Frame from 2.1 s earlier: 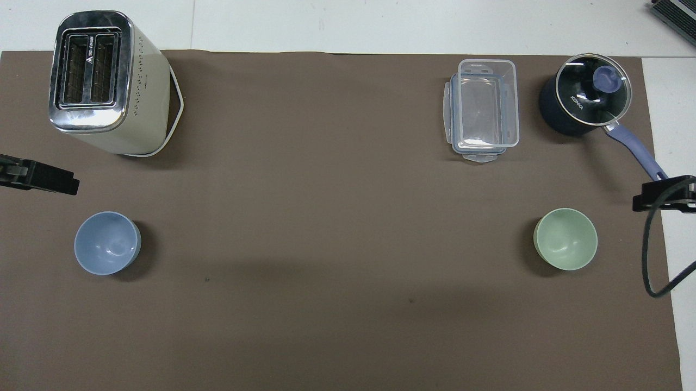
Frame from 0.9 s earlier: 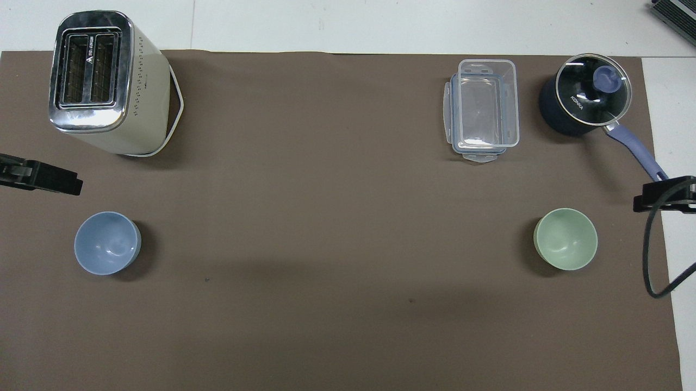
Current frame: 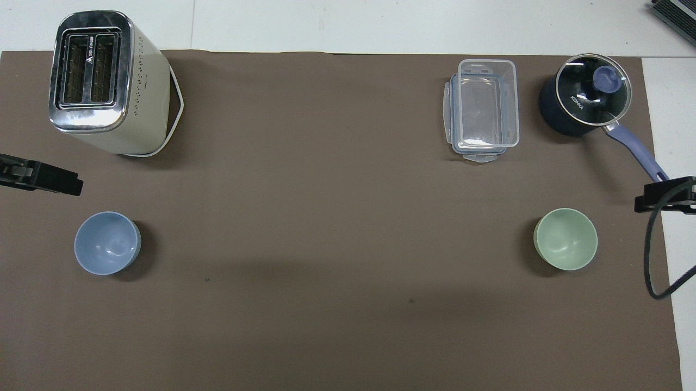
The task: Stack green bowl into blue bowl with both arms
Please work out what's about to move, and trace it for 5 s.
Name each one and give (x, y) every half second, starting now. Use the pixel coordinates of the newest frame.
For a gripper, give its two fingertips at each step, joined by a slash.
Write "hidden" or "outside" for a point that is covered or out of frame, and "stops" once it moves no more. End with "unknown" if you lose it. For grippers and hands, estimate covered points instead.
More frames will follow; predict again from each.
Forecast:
robot's left gripper: (73, 186)/(11, 177) (73, 186)/(11, 177) (73, 187)/(11, 178) (74, 187)/(12, 179) (67, 188)/(8, 182) (55, 193)/(8, 188) (40, 209)/(1, 203) (66, 238)/(35, 232) (84, 242)/(58, 238) (97, 236)/(72, 232) (94, 233)/(85, 232)

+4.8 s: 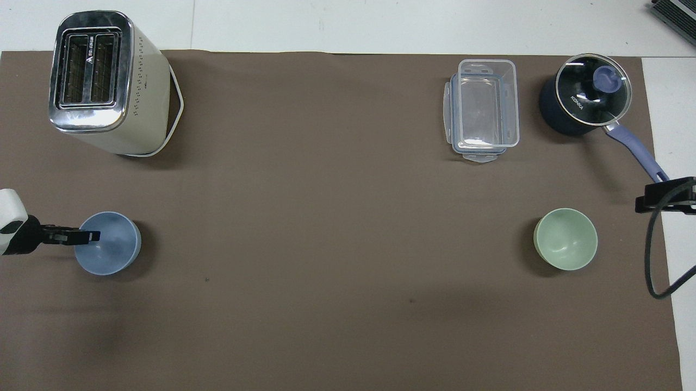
blue bowl: (107, 243) (113, 237) (127, 228) (152, 220) (231, 213) (296, 224) (335, 234) stops
robot's left gripper: (96, 235)/(77, 232) (95, 232)/(93, 231) (93, 222)/(91, 222) (132, 212)/(131, 212) (206, 208)/(204, 208) (276, 214)/(274, 214) (310, 228)/(308, 228) (322, 227)/(305, 226) (276, 210)/(236, 207) (180, 194)/(132, 186) (75, 185)/(13, 170)
robot's right gripper: outside/(641, 205) outside/(640, 207) outside/(641, 208) outside/(641, 208) outside/(641, 208) outside/(641, 209) outside/(641, 209) outside/(641, 209) outside/(639, 214) (645, 206)/(597, 213) (624, 213)/(586, 223)

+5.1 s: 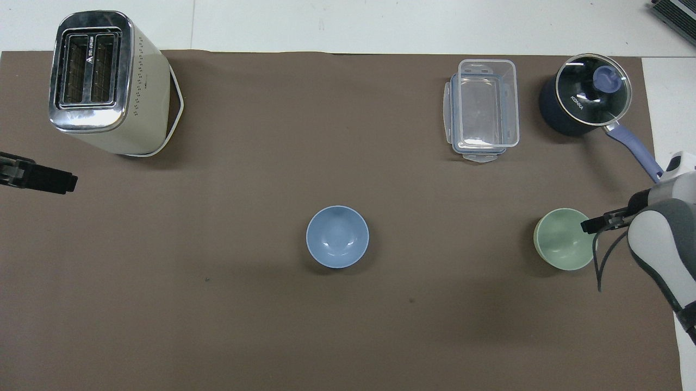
green bowl: (565, 239) (565, 239) (563, 235) (566, 231) (562, 217) (500, 208) (410, 209) (355, 213) (341, 221) (333, 230) (332, 234)
robot's left gripper: (66, 181)/(2, 166) (68, 178)/(5, 163) (87, 190)/(27, 178) (82, 190)/(21, 183) stops
robot's right gripper: (622, 215)/(584, 226) (609, 219)/(574, 229) (595, 224)/(580, 228) (590, 224)/(588, 224) (603, 209)/(601, 210) (532, 203)/(530, 204) (439, 210)/(437, 210) (385, 217)/(383, 217) (372, 224)/(370, 224) (363, 233)/(361, 233) (365, 237)/(363, 237)

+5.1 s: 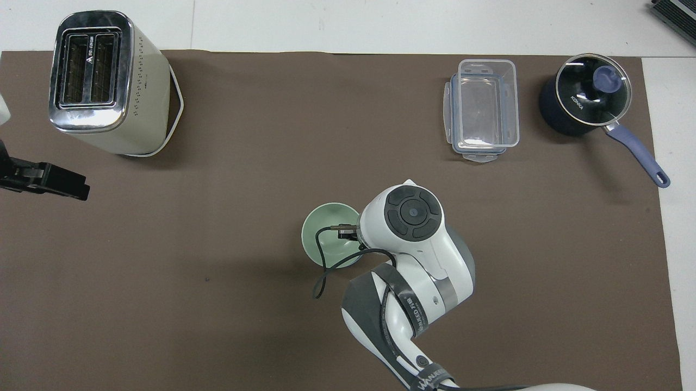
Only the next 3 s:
robot's right gripper: (365, 237)/(363, 237) (367, 239)/(363, 239) (396, 222)/(360, 219) (471, 186)/(425, 178) (569, 187)/(513, 174) (671, 197)/(607, 182) (691, 199)/(627, 187)

